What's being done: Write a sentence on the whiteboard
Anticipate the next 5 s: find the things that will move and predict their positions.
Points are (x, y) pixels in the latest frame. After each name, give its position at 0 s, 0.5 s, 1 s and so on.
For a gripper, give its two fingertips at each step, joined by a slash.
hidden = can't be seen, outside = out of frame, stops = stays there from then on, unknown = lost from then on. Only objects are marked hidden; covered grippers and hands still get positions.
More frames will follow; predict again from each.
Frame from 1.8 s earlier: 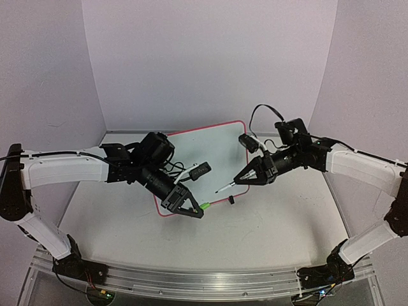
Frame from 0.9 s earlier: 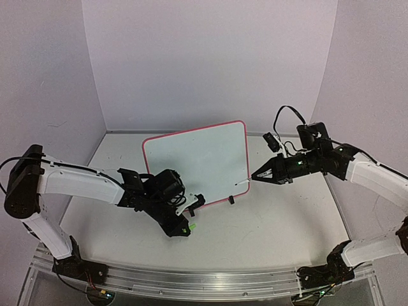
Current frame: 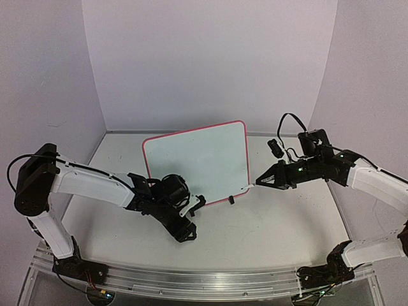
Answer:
white marker pen: (259, 182) (262, 178) (251, 180) (239, 181) (224, 171) (208, 164) (187, 156) (174, 156) (171, 156) (173, 158) (166, 152)
left gripper: (194, 238)/(195, 232) (193, 218)/(193, 211) (168, 187)/(168, 182) (143, 158)/(143, 153) (123, 146)/(123, 142) (132, 145)/(132, 141) (139, 150)/(139, 147) (147, 158)/(147, 154) stops
right gripper: (256, 184)/(256, 180) (259, 179)/(259, 176) (248, 181)/(248, 178) (235, 182)/(235, 178) (221, 172)/(221, 168) (204, 166)/(204, 162) (183, 157)/(183, 154) (170, 157)/(170, 154) (168, 157)/(168, 154) (169, 159)/(169, 156) (163, 153)/(163, 149)

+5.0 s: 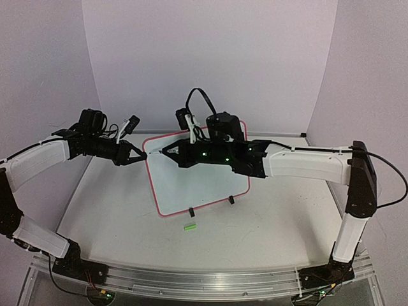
white marker pen: (166, 152) (164, 150) (165, 152) (166, 156) (169, 163) (171, 158) (174, 162) (175, 164) (177, 152) (177, 148) (181, 143)
right gripper: (163, 153)/(163, 149) (161, 152)/(161, 149) (161, 154)/(161, 150) (162, 158)/(162, 154) (165, 164)/(165, 161) (167, 159)/(167, 155) (170, 164)/(170, 160) (171, 165)/(171, 162) (173, 154)/(173, 150) (174, 149)/(174, 145) (177, 144)/(177, 140)

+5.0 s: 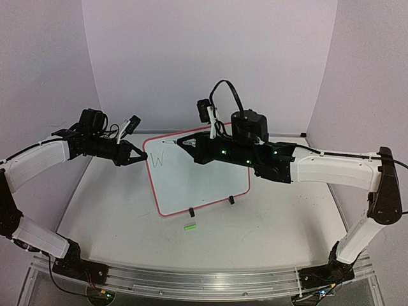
white marker pen: (181, 143) (183, 151) (184, 157) (183, 157) (181, 159) (181, 160) (183, 159) (183, 159) (184, 161) stops
right gripper: (177, 143)/(177, 140) (179, 152)/(179, 148) (180, 159)/(180, 155) (179, 159)/(179, 155) (177, 161)/(177, 158) (177, 162)/(177, 158) (179, 161)/(179, 158) (179, 161)/(179, 157) (180, 163)/(180, 159) stops

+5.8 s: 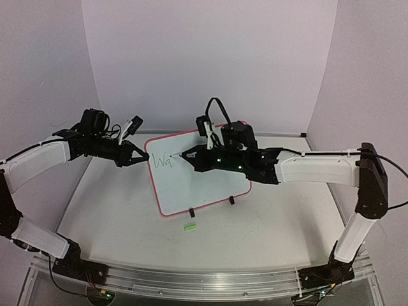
white marker pen: (186, 155) (186, 155) (189, 158) (189, 161) (190, 159) (191, 157) (193, 155) (197, 154) (200, 156) (196, 159) (194, 159)
right gripper: (182, 157)/(182, 153) (182, 157)/(182, 153) (185, 160)/(185, 156) (186, 163)/(186, 159) (186, 160)/(187, 157) (187, 157)/(188, 154) (189, 156)/(190, 152) (193, 155)/(194, 152) (196, 157)/(196, 154) (193, 161)/(193, 157) (191, 161)/(191, 157)

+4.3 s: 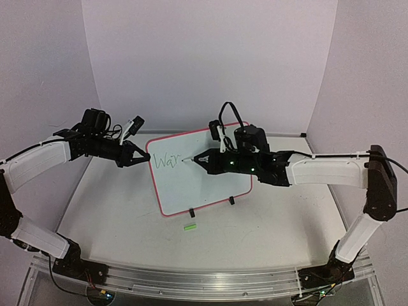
white marker pen: (197, 159) (194, 159) (194, 159) (197, 155) (199, 159) (200, 159) (202, 156) (204, 154) (207, 158) (209, 156) (210, 153)
right gripper: (194, 161)/(194, 157) (191, 161)/(191, 157) (191, 161)/(191, 157) (193, 156)/(194, 153) (196, 160)/(196, 156) (197, 160)/(197, 157) (198, 157)/(199, 153) (200, 154)/(201, 151) (203, 158)/(204, 155) (205, 157)/(206, 154) (206, 154)/(206, 151)

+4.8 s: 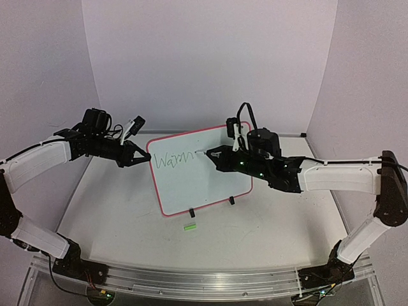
white marker pen: (210, 153) (209, 153) (212, 153) (211, 149) (211, 149) (211, 155) (213, 158) (214, 154) (216, 148) (216, 148) (217, 155)
right gripper: (206, 154)/(207, 151) (205, 154)/(206, 151) (208, 153)/(209, 150) (208, 149)/(208, 146) (207, 150)/(208, 146) (208, 156)/(208, 152) (209, 159)/(210, 156) (211, 155)/(211, 152) (212, 149)/(212, 145) (212, 149)/(213, 145) (213, 156)/(213, 152)

